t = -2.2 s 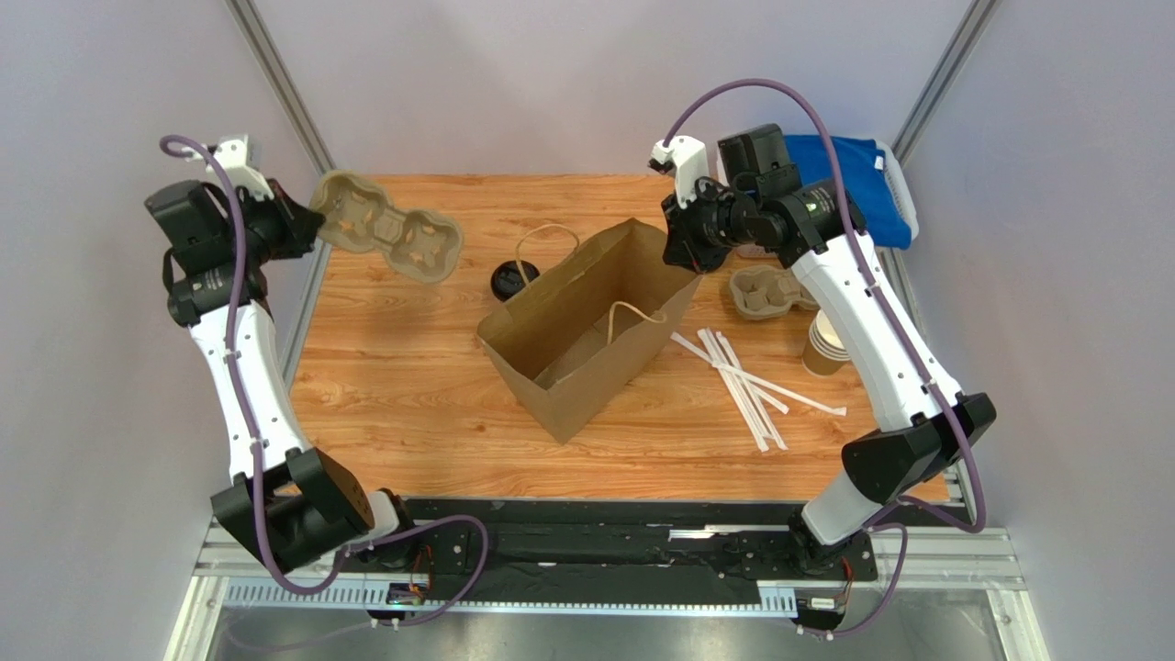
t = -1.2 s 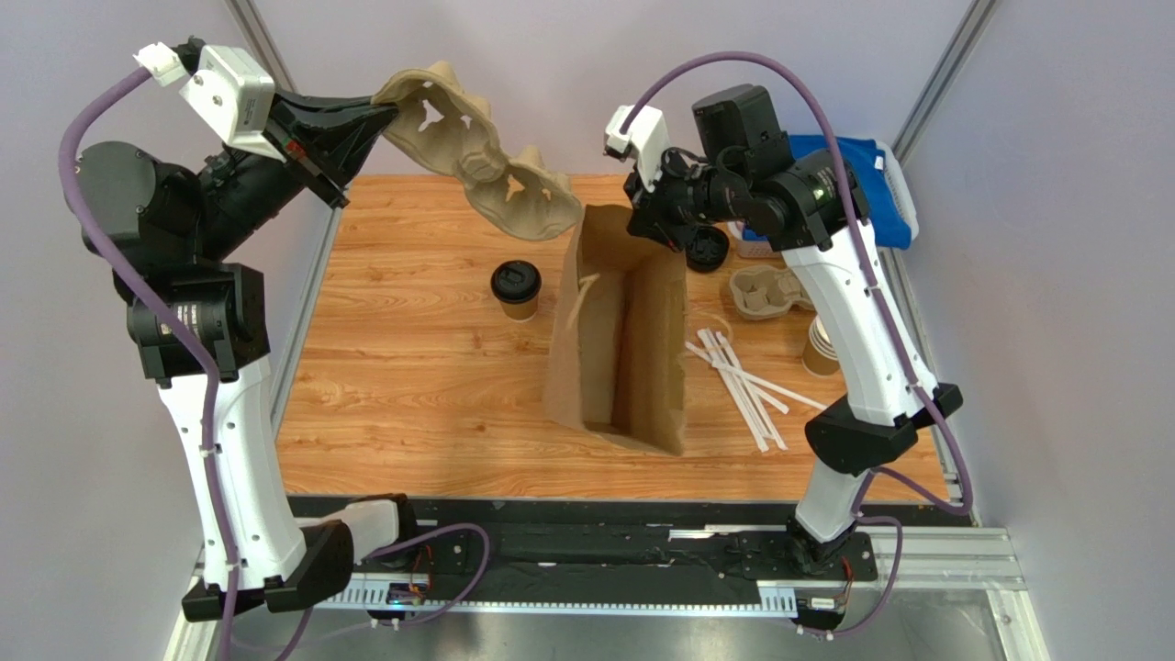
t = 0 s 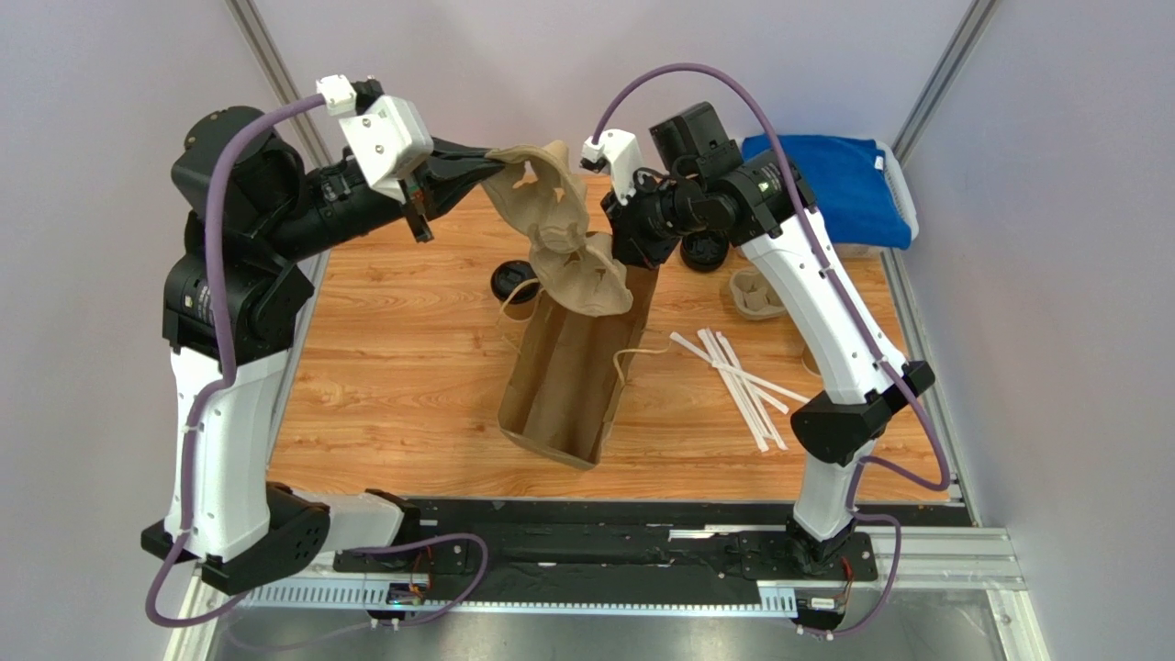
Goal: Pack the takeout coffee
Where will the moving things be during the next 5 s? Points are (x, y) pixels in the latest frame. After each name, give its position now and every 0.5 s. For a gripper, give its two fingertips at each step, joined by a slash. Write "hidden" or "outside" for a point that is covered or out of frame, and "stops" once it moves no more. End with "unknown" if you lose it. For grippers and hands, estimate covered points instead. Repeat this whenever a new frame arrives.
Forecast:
brown paper bag: (578, 351) (567, 351) (561, 360) (555, 374) (555, 382) (549, 390) (545, 397) (540, 397) (543, 392) (555, 400) (587, 408)
pulp cup carrier: (560, 229) (575, 251) (574, 300) (564, 358) (561, 394) (562, 402) (564, 400) (562, 393) (564, 394) (572, 405) (587, 412)
robot's left gripper: (503, 158)/(503, 158) (524, 162)/(524, 162) (569, 241)/(569, 241) (570, 292)/(570, 292) (576, 338)/(576, 338) (577, 351)/(577, 351) (578, 358)/(578, 358) (574, 359)/(575, 365) (572, 319)/(580, 354) (563, 290)/(577, 336) (504, 205)/(548, 258)
robot's right gripper: (617, 259)/(617, 259) (619, 257)/(619, 257) (619, 269)/(619, 269) (622, 284)/(622, 284) (612, 286)/(612, 286) (615, 298)/(615, 298) (614, 305)/(614, 305) (613, 305)/(613, 305) (615, 303)/(615, 303) (627, 310)/(627, 310) (638, 317)/(638, 317)

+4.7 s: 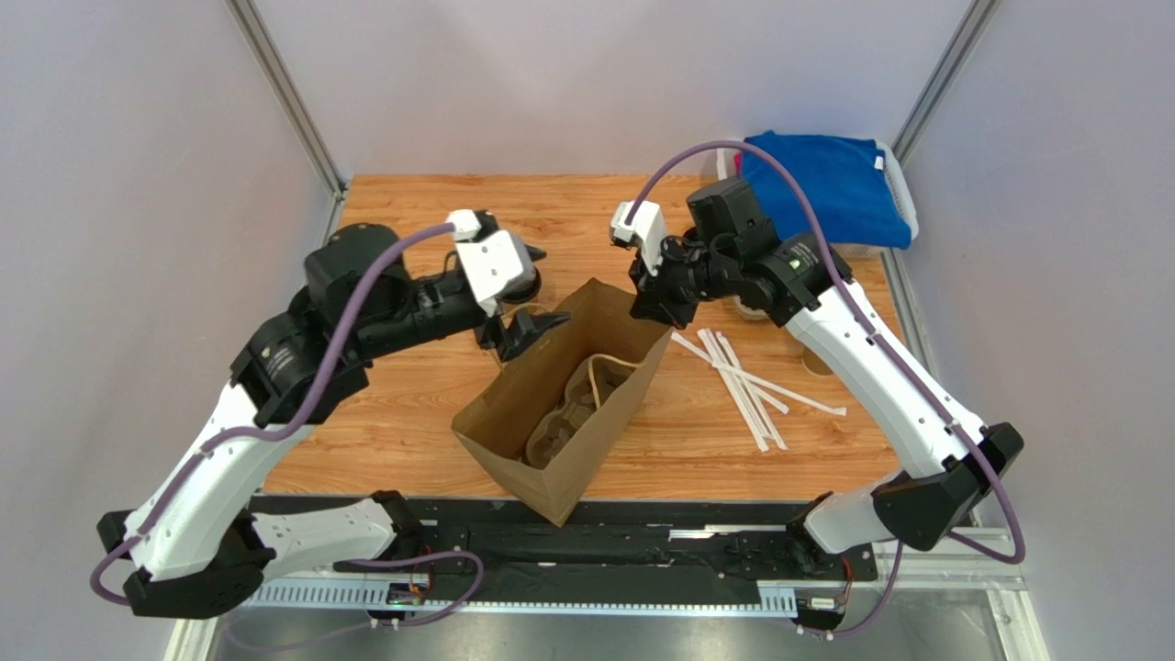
brown paper bag: (562, 398) (613, 417) (606, 399) (614, 394) stops
pulp cup carrier: (578, 409) (595, 415) (606, 413) (614, 412) stops
robot's left gripper: (548, 256)/(572, 313) (476, 196)/(527, 231) (485, 240)/(528, 257) (494, 244)/(535, 262) (493, 256)/(534, 272) (491, 263)/(532, 278) (493, 270)/(534, 282) stops
robot's right gripper: (632, 313)/(632, 313) (641, 319)/(641, 319) (654, 313)/(654, 313) (672, 313)/(674, 310) (676, 319)/(685, 304) (672, 326)/(695, 290) (666, 322)/(695, 280) stops

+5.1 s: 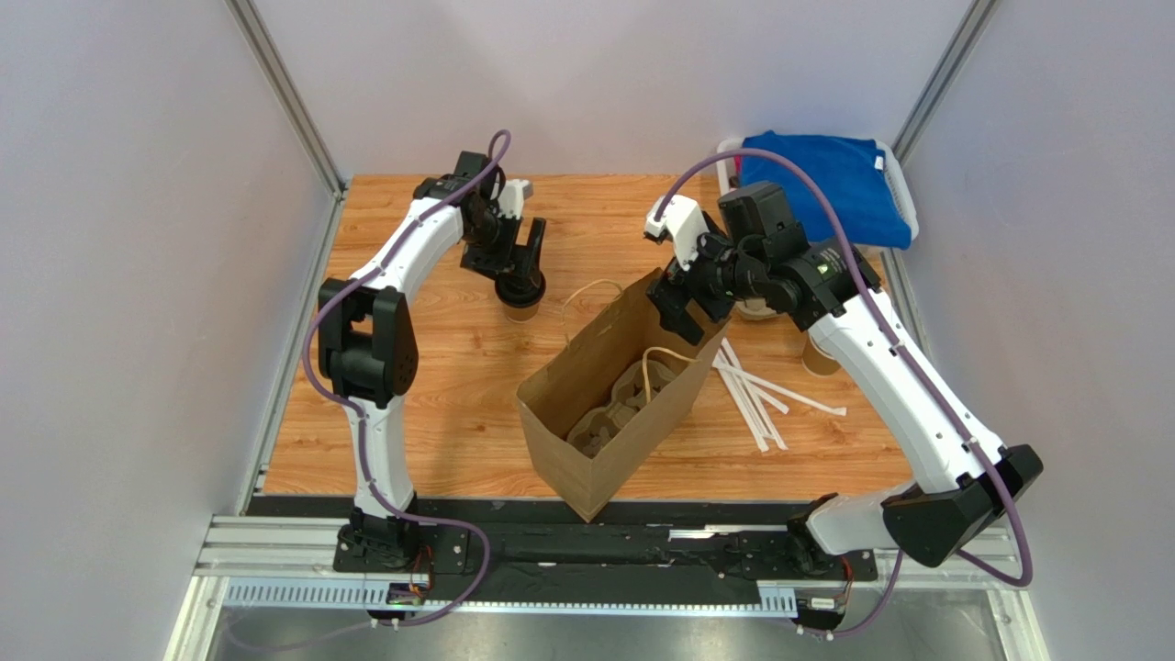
coffee cup with black lid: (520, 292) (518, 292) (518, 292) (518, 292) (518, 292) (517, 292) (516, 292) (516, 291) (513, 278) (501, 245) (485, 271)
robot's left gripper: (496, 277)/(536, 283) (493, 274)/(533, 280) (495, 275)/(535, 280) (493, 275)/(533, 281) (495, 275)/(535, 281) (493, 275)/(533, 282) (494, 278)/(531, 284) (498, 278)/(533, 286) (490, 262)/(526, 272) (473, 225)/(507, 244) (457, 253)/(494, 267)
robot's right gripper: (664, 324)/(694, 278) (663, 321)/(693, 275) (662, 321)/(692, 276) (662, 321)/(692, 276) (662, 321)/(692, 276) (661, 321)/(692, 274) (660, 321)/(691, 275) (669, 299)/(703, 251) (659, 286)/(685, 231) (650, 287)/(673, 230) (643, 279)/(668, 224)

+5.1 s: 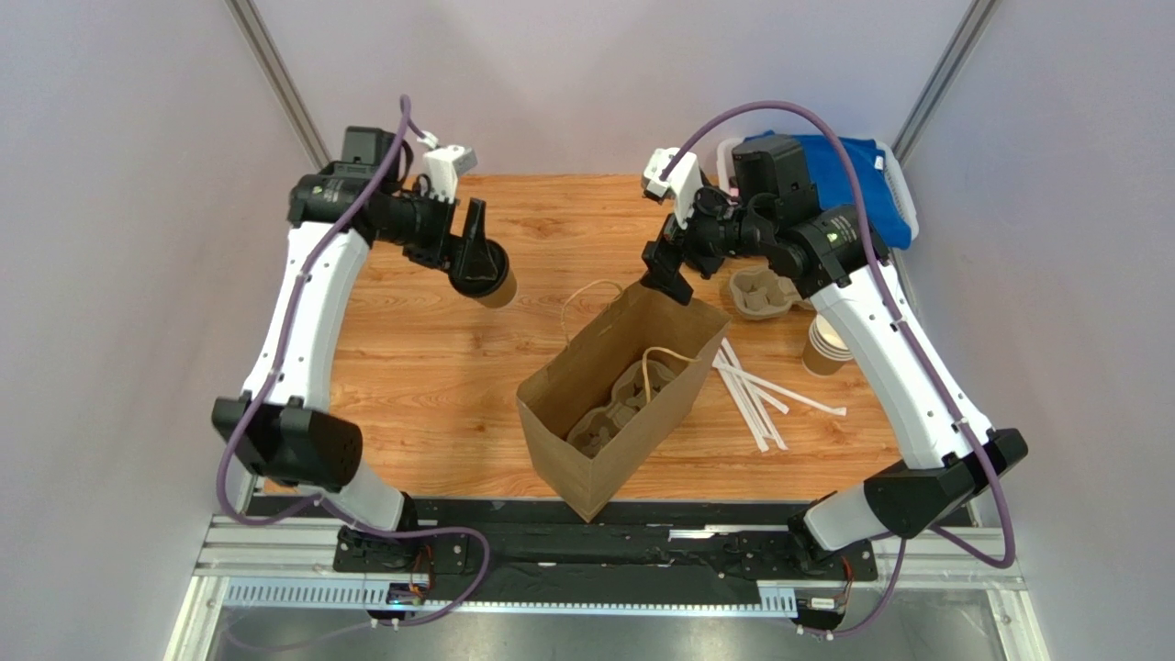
coffee cup with black lid: (483, 274) (484, 314) (483, 318) (483, 319) (483, 319) (483, 319) (477, 283) (482, 232) (536, 274) (585, 322) (584, 333)
robot's left gripper: (458, 260)/(494, 272) (464, 298)/(498, 305) (462, 306)/(497, 315) (463, 303)/(497, 312) (462, 301)/(498, 312) (467, 304)/(501, 314) (464, 302)/(498, 312) (449, 198)/(481, 225) (517, 249)/(525, 304) (588, 286)/(584, 350) (575, 309)/(577, 364)
robot's right gripper: (643, 280)/(669, 225) (656, 289)/(685, 235) (658, 292)/(688, 238) (659, 291)/(690, 238) (659, 290)/(691, 238) (660, 290)/(691, 238) (661, 288)/(693, 236) (644, 286)/(667, 230) (623, 297)/(636, 241) (619, 295)/(636, 244) (627, 296)/(636, 271)

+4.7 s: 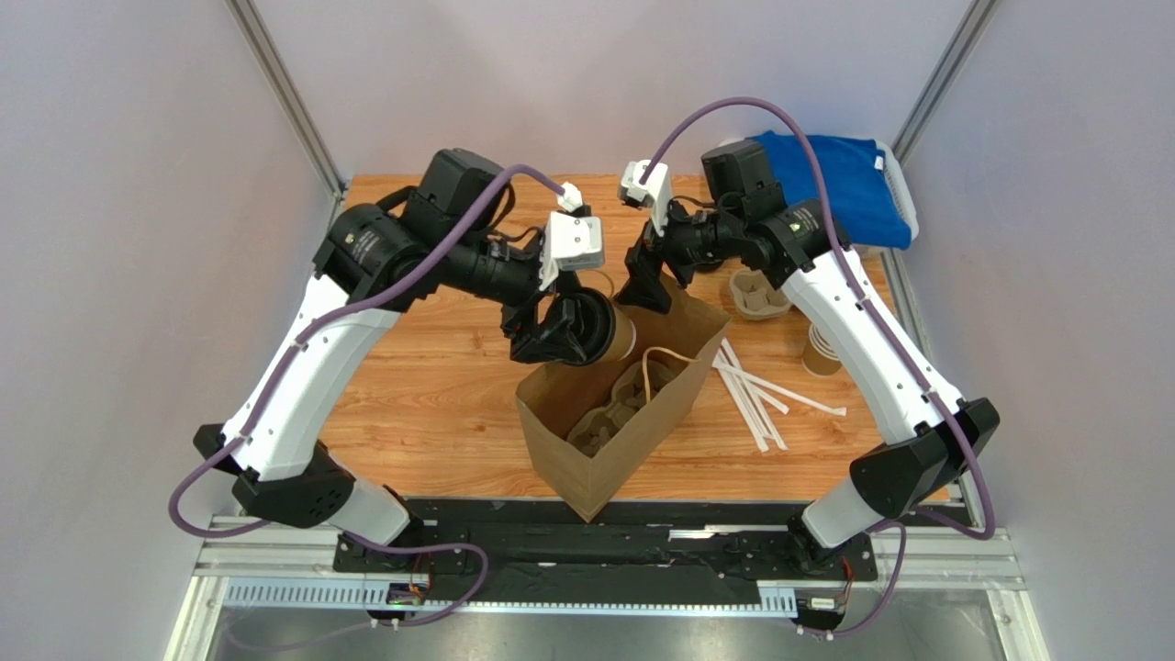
brown paper bag: (619, 391) (602, 399) (585, 403) (577, 399) (576, 393) (572, 391) (571, 390) (567, 386) (565, 384) (567, 388) (562, 378)
pulp cup carrier: (619, 411) (614, 414) (608, 422) (604, 427) (602, 426) (600, 424) hidden (595, 408) (594, 408) (592, 407) (589, 379)
coffee cup with black lid: (595, 329) (577, 336) (565, 348) (562, 353) (560, 353) (556, 357) (555, 362) (549, 371) stops
robot's left gripper: (584, 300)/(586, 356) (569, 308)/(570, 366) (558, 320)/(560, 376) (556, 330)/(563, 382) (556, 328)/(572, 375) (551, 336)/(571, 379) (547, 345)/(569, 385) (538, 352)/(558, 396) (543, 349)/(556, 397) (546, 357)/(554, 408) (537, 360)/(541, 412)
robot's right gripper: (619, 297)/(636, 250) (638, 294)/(638, 293) (654, 345)/(661, 321) (633, 317)/(640, 293) (604, 372)/(603, 345) (577, 412)/(571, 389) (581, 466)/(572, 449) (595, 446)/(579, 376) (635, 305)/(664, 250) (589, 326)/(601, 290) (595, 307)/(595, 307)

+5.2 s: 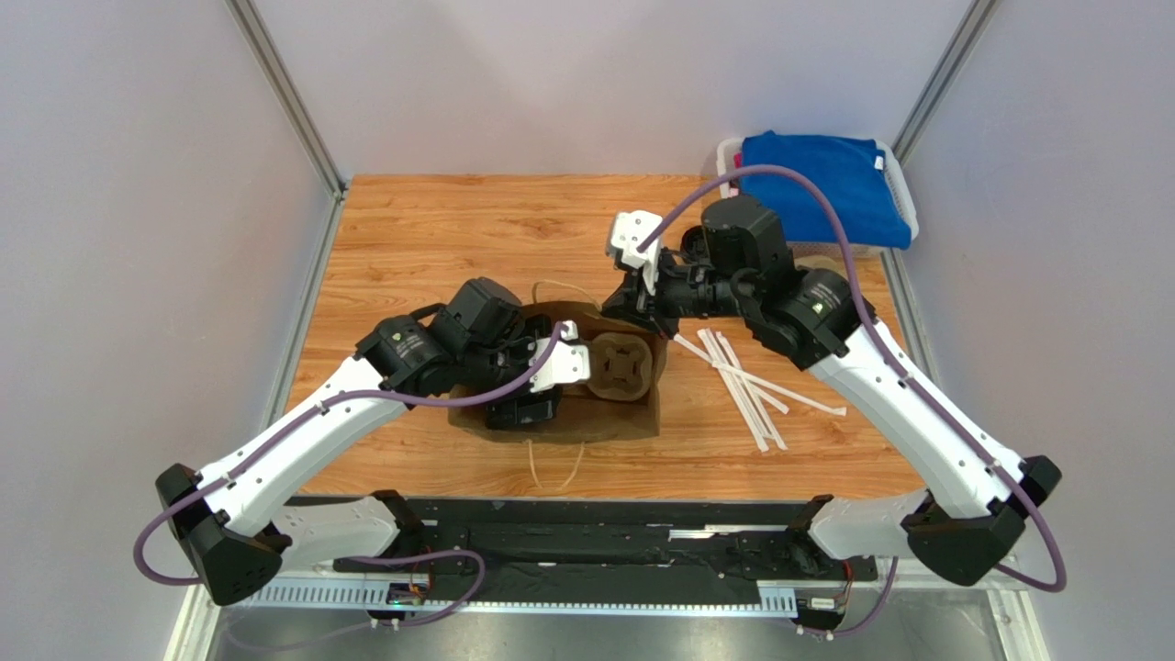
brown paper bag: (560, 373) (551, 391) (554, 402) stops
pulp cup carrier: (587, 367) (580, 398) (586, 390) (589, 384) (589, 382) (586, 377) stops
robot's right gripper: (600, 312)/(600, 312) (590, 343)/(590, 343) (590, 346)/(590, 346) (595, 349)/(595, 349) (587, 373)/(592, 339) (582, 345)/(582, 345) stops

